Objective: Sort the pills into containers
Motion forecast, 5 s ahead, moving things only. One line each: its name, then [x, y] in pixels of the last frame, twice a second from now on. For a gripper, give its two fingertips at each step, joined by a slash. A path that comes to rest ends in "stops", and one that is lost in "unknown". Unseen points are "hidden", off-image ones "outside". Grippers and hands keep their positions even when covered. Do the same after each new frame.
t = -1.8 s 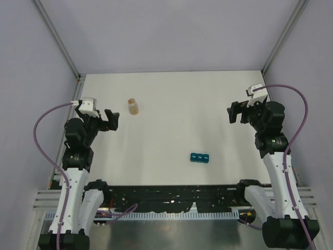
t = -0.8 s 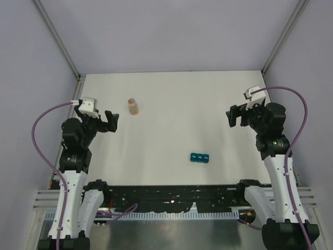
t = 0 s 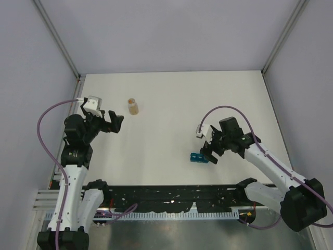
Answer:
teal pill organizer: [199, 158] [199, 158] [199, 158] [190, 143] [185, 140] [180, 137] [175, 135] [173, 136] [172, 136] [173, 135] [174, 133]
robot's left gripper: [105, 111]/[123, 116] [106, 111]/[124, 116] [107, 112]/[124, 117] [121, 113]/[135, 123] [156, 121]/[160, 139] [168, 125]/[170, 144] [171, 127]/[173, 138] [172, 129]/[173, 138] [170, 132]/[171, 141] [169, 133]/[169, 145] [168, 137]/[168, 150]
robot's right gripper: [205, 158]/[210, 142] [204, 166]/[207, 150] [203, 162]/[205, 153] [194, 148]/[195, 140] [178, 139]/[179, 130] [179, 142]/[180, 133] [179, 142]/[180, 133] [179, 141]/[180, 133] [177, 144]/[178, 135] [177, 143]/[179, 135] [178, 138]/[181, 130]

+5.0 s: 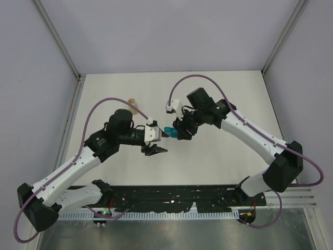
teal pill organizer: [174, 133] [175, 134] [175, 134] [176, 132] [176, 131] [178, 131] [177, 129] [176, 124] stops
robot's left gripper: [168, 137]/[168, 151] [166, 135]/[167, 150] [169, 127]/[171, 145] [171, 138]/[170, 155] [171, 142]/[170, 159] [162, 132]/[165, 151] [135, 117]/[146, 130] [121, 109]/[137, 117] [120, 106]/[137, 112] [125, 92]/[141, 97] [127, 102]/[142, 105]
robot's right gripper: [178, 138]/[181, 130] [179, 137]/[182, 129] [179, 139]/[182, 131] [180, 137]/[183, 129] [181, 137]/[184, 129] [183, 136]/[186, 128] [182, 136]/[186, 130] [179, 131]/[186, 127] [173, 133]/[186, 125] [176, 126]/[188, 115] [183, 129]/[195, 117]

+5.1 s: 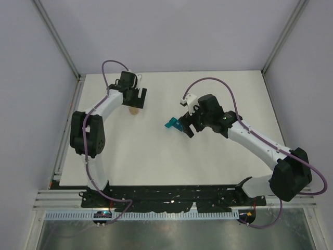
clear pill bottle: [133, 107] [133, 107] [140, 105] [149, 103] [160, 104] [165, 106] [166, 109] [167, 111] [170, 120] [170, 128] [171, 128]
robot's left gripper: [126, 104]/[141, 107] [128, 104]/[141, 105] [130, 107]/[138, 108] [137, 107]/[145, 108] [156, 105]/[161, 107] [162, 108]/[167, 110] [164, 110]/[168, 112] [164, 111]/[168, 113] [160, 111]/[166, 120] [157, 113]/[160, 130] [164, 119]/[166, 132]
robot's right gripper: [184, 131]/[196, 119] [184, 132]/[195, 120] [184, 132]/[195, 120] [180, 132]/[190, 119] [172, 117]/[181, 101] [167, 121]/[174, 105] [166, 121]/[172, 107] [167, 121]/[171, 110] [173, 131]/[175, 120] [176, 140]/[178, 129] [176, 139]/[178, 128]

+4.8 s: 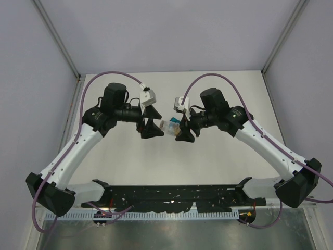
clear pill bottle: [171, 129] [173, 126] [176, 119] [173, 118] [168, 126] [169, 127] [171, 122] [172, 116] [170, 119] [166, 130] [165, 133]
small orange bottle cap: [162, 126] hidden [169, 111] [165, 114] [161, 123] hidden hidden [165, 109] [163, 115] [159, 126] [157, 130]
robot's left gripper: [162, 118]/[164, 133] [166, 122]/[168, 129] [168, 115]/[171, 118] [162, 113]/[170, 122] [160, 115]/[162, 134] [162, 125]/[162, 130] [165, 117]/[168, 120] [164, 118]/[171, 124] [157, 117]/[163, 134] [157, 115]/[160, 138] [161, 122]/[161, 138]
robot's right gripper: [176, 139]/[178, 128] [177, 137]/[179, 126] [178, 128]/[183, 117] [177, 125]/[182, 114] [173, 137]/[175, 126] [173, 139]/[175, 128] [176, 131]/[181, 119] [178, 122]/[184, 111] [174, 129]/[179, 118] [172, 142]/[172, 131] [172, 146]/[171, 135]

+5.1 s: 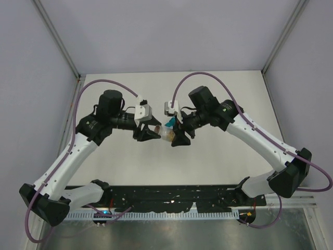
clear pill bottle: [165, 133] [169, 123] [172, 105] [175, 109] [178, 118] [179, 125] [181, 125] [184, 124] [190, 118] [191, 117] [192, 117]
small orange bottle cap: [158, 130] [161, 118] hidden hidden hidden hidden [135, 130] stops
robot's left gripper: [161, 126]/[161, 136] [163, 118]/[165, 124] [161, 116]/[166, 118] [151, 113]/[156, 115] [135, 118]/[141, 120] [131, 124]/[138, 125] [129, 128]/[138, 129] [131, 125]/[142, 126] [153, 120]/[165, 124] [163, 115]/[175, 121] [163, 122]/[173, 129]
robot's right gripper: [172, 145]/[172, 134] [173, 133]/[176, 122] [175, 116]/[182, 107] [178, 120]/[185, 110] [181, 129]/[186, 118] [183, 136]/[187, 125] [184, 136]/[188, 125] [186, 134]/[192, 124] [191, 128]/[198, 119] stops

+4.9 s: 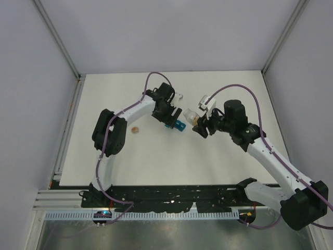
teal pill organizer: [176, 124] [176, 124] [176, 124] [177, 124] [177, 125] [173, 129] [169, 135] [166, 140] stops
clear pill bottle: [192, 117] [193, 117] [193, 117] [193, 117] [193, 117] [193, 117] [194, 117] [196, 118] [199, 123] [199, 127] [194, 131]
robot's left gripper: [162, 121]/[173, 128] [164, 121]/[173, 128] [164, 123]/[172, 129] [168, 125]/[172, 129] [168, 126]/[171, 129] [163, 128]/[166, 132] [158, 135]/[159, 139] [159, 133]/[160, 138] [161, 132]/[161, 140] [158, 128]/[160, 138] [144, 118]/[150, 127]
robot's right gripper: [194, 128]/[200, 119] [194, 128]/[200, 120] [194, 128]/[201, 119] [194, 128]/[200, 119] [194, 128]/[201, 119] [194, 128]/[200, 119] [194, 128]/[201, 119] [196, 128]/[203, 119] [200, 133]/[207, 124] [202, 137]/[208, 128] [198, 140]/[203, 131]

